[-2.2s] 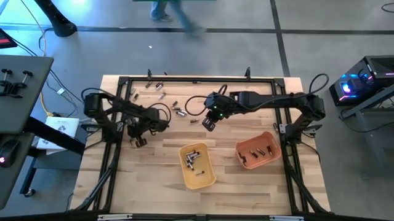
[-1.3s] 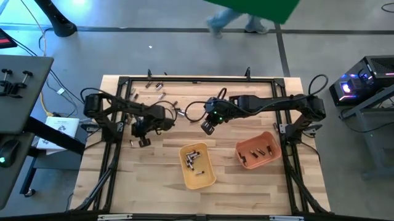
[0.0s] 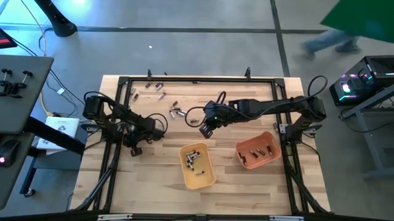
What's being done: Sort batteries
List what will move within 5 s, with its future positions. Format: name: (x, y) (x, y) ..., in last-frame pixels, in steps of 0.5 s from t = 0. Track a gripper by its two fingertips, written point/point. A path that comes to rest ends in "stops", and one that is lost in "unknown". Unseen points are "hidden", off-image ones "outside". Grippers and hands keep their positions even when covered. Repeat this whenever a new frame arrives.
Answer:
slim silver battery: hidden (138, 139) hidden hidden hidden hidden hidden hidden hidden hidden (196, 179)
robot's left gripper: (123, 145)/(123, 145) (143, 140)/(143, 140) (144, 123)/(144, 123) (144, 114)/(144, 120) (141, 111)/(142, 118) (142, 119)/(143, 119) (149, 117)/(149, 117) (163, 127)/(163, 127) (188, 151)/(188, 151) (195, 160)/(195, 165) (174, 129)/(177, 136)
robot's right gripper: (204, 122)/(204, 122) (204, 121)/(204, 121) (204, 124)/(204, 124) (204, 125)/(204, 125) (204, 126)/(204, 126) (204, 127)/(204, 127) (204, 127)/(204, 127) (207, 116)/(207, 116) (223, 112)/(223, 112) (226, 124)/(226, 124) (208, 129)/(208, 128)

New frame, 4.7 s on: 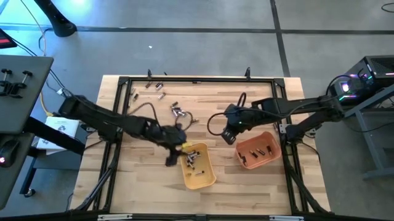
slim silver battery: (190, 174) (201, 183) stops
black and copper battery: (195, 121) (195, 121) hidden hidden hidden hidden hidden hidden hidden (260, 147) (260, 147)
black and copper battery: (175, 104) (175, 104) (175, 104) (175, 104) (175, 104) (175, 104) hidden hidden hidden hidden (185, 85)
silver battery: (175, 114) (175, 114) (175, 114) (175, 114) (175, 114) hidden hidden hidden hidden hidden (191, 131)
robot's left gripper: (189, 146)/(189, 154) (169, 134)/(172, 138) (167, 133)/(170, 138) (163, 112)/(167, 116) (171, 108)/(175, 113) (180, 114)/(183, 119) (179, 111)/(177, 118) (177, 109)/(175, 114) (175, 107)/(173, 112) (170, 115)/(170, 116) (177, 117)/(177, 117)
robot's right gripper: (224, 130)/(224, 130) (197, 124)/(197, 121) (194, 126)/(193, 118) (200, 125)/(200, 124) (227, 137)/(227, 136) (252, 154)/(254, 151) (246, 154)/(250, 149) (238, 151)/(242, 146) (236, 149)/(241, 145) stops

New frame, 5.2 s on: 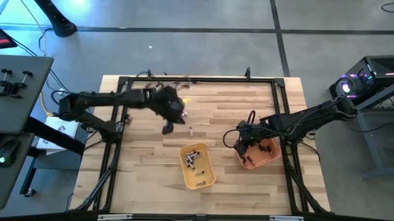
silver battery: (191, 131) (213, 133) hidden hidden hidden hidden (205, 179) stops
silver battery: hidden (180, 114) (180, 114) (180, 114) (180, 114) (180, 114) hidden (173, 117) (163, 123) (157, 127) (154, 129)
robot's left gripper: (184, 125)/(184, 125) (187, 133)/(187, 134) (173, 111)/(175, 117) (149, 86)/(153, 92) (145, 85)/(149, 90) (147, 87)/(150, 92) (139, 86)/(142, 90) (138, 85)/(141, 89) (137, 83)/(140, 87) (139, 86)/(141, 91) (141, 93)/(144, 99)
robot's right gripper: (234, 148)/(239, 144) (227, 141)/(232, 138) (228, 133)/(234, 132) (234, 133)/(234, 133) (203, 137)/(203, 136) (191, 158)/(192, 152) (182, 111)/(186, 106) (183, 111)/(188, 106) (188, 112)/(188, 111) (193, 132)/(193, 131) (192, 160)/(193, 157)

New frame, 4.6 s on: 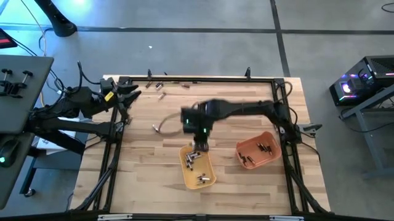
robot's left gripper: (139, 86)/(141, 91) (142, 97)/(144, 103) (143, 130)/(144, 136) (149, 134)/(148, 140) (149, 125)/(153, 129) (148, 129)/(154, 130) (149, 131)/(154, 131) (152, 131)/(153, 131) (165, 127)/(165, 127) (177, 128)/(177, 128) (163, 116)/(163, 116)
robot's right gripper: (196, 145)/(196, 145) (193, 163)/(193, 156) (189, 159)/(191, 149) (174, 155)/(178, 146) (180, 138)/(187, 131) (190, 138)/(195, 130) (192, 141)/(196, 131) (198, 142)/(202, 132) (208, 127)/(214, 118) (215, 125)/(223, 117) (212, 143)/(217, 135)

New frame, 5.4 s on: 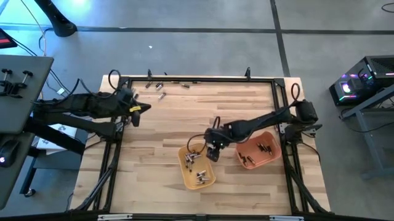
silver battery: (162, 96) (162, 96) (162, 96) (162, 96) (162, 96) hidden hidden hidden (182, 117) (206, 127) hidden
robot's left gripper: (151, 106)/(151, 106) (153, 107)/(153, 107) (145, 90)/(145, 90) (142, 95)/(142, 96) (143, 92)/(147, 96) (160, 90)/(165, 93) (160, 95)/(165, 98) (162, 101)/(163, 101) (173, 97)/(173, 97) (171, 108)/(171, 108) (167, 106)/(167, 106)
robot's right gripper: (207, 152)/(211, 144) (206, 150)/(210, 143) (213, 145)/(214, 144) (194, 164)/(195, 163) (182, 154)/(188, 149) (197, 110)/(202, 101) (201, 102)/(203, 93) (200, 101)/(203, 93) (203, 106)/(206, 98) (215, 125)/(221, 120) (218, 140)/(226, 138)

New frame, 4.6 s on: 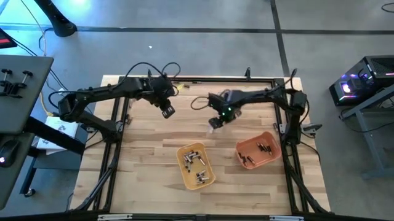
silver battery: (212, 130) hidden hidden hidden hidden hidden (198, 171) stops
robot's left gripper: (170, 106)/(170, 106) (166, 106)/(166, 106) (167, 104)/(167, 104) (156, 77)/(156, 77) (147, 85)/(147, 85) (139, 86)/(139, 86) (143, 83)/(143, 83) (143, 84)/(143, 84) (134, 102)/(134, 102) (124, 115)/(124, 115) (128, 112)/(128, 112)
robot's right gripper: (218, 128)/(224, 125) (221, 143)/(229, 140) (226, 144)/(231, 140) (208, 134)/(208, 133) (199, 153)/(199, 153) (201, 164)/(202, 156) (201, 144)/(204, 136) (203, 138)/(206, 130) (212, 113)/(214, 105) (207, 105)/(209, 98) (205, 107)/(207, 100)

